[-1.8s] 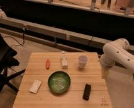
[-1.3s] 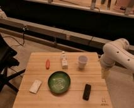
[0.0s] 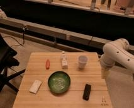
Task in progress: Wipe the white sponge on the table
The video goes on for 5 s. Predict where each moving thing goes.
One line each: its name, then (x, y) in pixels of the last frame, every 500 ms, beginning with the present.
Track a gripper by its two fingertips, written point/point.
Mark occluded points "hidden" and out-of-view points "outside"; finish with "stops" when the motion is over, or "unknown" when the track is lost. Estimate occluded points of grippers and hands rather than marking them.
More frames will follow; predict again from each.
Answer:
robot's right gripper: (103, 78)/(100, 63) (103, 78)/(100, 63) (103, 78)/(100, 63) (103, 77)/(99, 62) (102, 77)/(98, 62) (102, 77)/(98, 62) (101, 76)/(97, 62) (101, 76)/(96, 61) (100, 75)/(95, 61) (99, 75)/(94, 61) (99, 74)/(93, 60)

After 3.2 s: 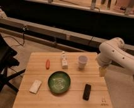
robot's right gripper: (101, 76)/(97, 61) (100, 76)/(96, 61) (100, 75)/(95, 61) (99, 75)/(94, 60) (98, 74)/(93, 60) (98, 73)/(92, 59) (97, 72)/(91, 58) (96, 71)/(90, 58) (95, 70)/(88, 57) (94, 69)/(87, 57) (93, 68)/(86, 56)

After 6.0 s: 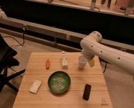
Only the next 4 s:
robot's right gripper: (91, 67)/(83, 55) (89, 66)/(80, 55) (79, 68)/(68, 58) (72, 72)/(60, 62) (71, 67)/(59, 57) (67, 68)/(55, 59) (65, 68)/(52, 59) (61, 68)/(47, 61) (57, 69)/(43, 63)

